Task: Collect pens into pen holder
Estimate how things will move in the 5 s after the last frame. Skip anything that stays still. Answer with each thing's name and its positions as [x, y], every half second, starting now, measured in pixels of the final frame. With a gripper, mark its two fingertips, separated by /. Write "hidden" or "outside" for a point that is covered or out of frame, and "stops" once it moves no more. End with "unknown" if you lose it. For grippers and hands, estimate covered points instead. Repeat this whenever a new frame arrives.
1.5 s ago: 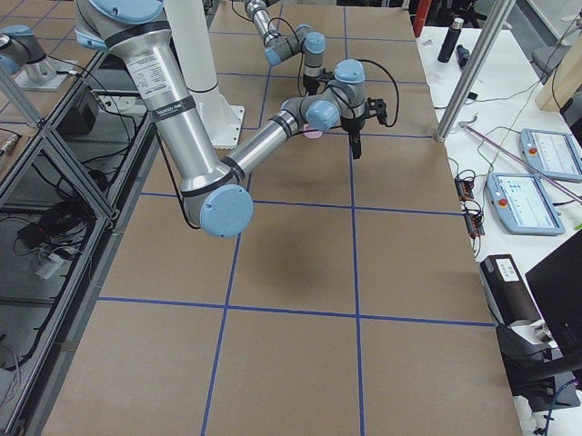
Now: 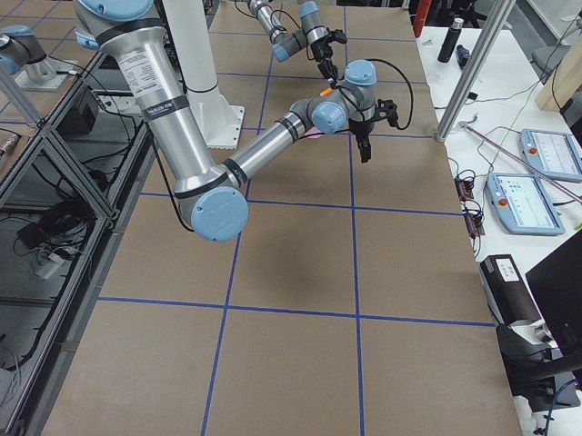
orange pen: [330, 89] hidden hidden hidden hidden [314, 122] stops
robot's left gripper: [336, 91]/[334, 90] [332, 100]/[329, 99] [327, 103]/[324, 103] [324, 106]/[320, 106] [327, 103]/[314, 101] [341, 80]/[332, 81] [351, 46]/[344, 47] [356, 19]/[348, 24] outside/[346, 3] outside outside
robot's right gripper: [359, 141]/[365, 161] [360, 143]/[365, 163] [360, 143]/[366, 163] [361, 143]/[366, 163] [366, 149]/[373, 170] [378, 177]/[388, 200] [373, 221]/[382, 247] [360, 259]/[368, 288] [359, 272]/[367, 303] [358, 274]/[366, 305] [354, 282]/[361, 313]

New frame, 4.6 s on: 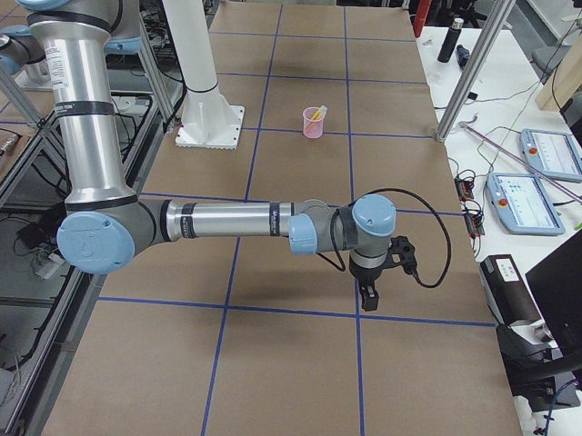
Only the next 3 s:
robot's right gripper: [358, 275]/[366, 306] [354, 282]/[361, 314] [353, 283]/[359, 315] stops

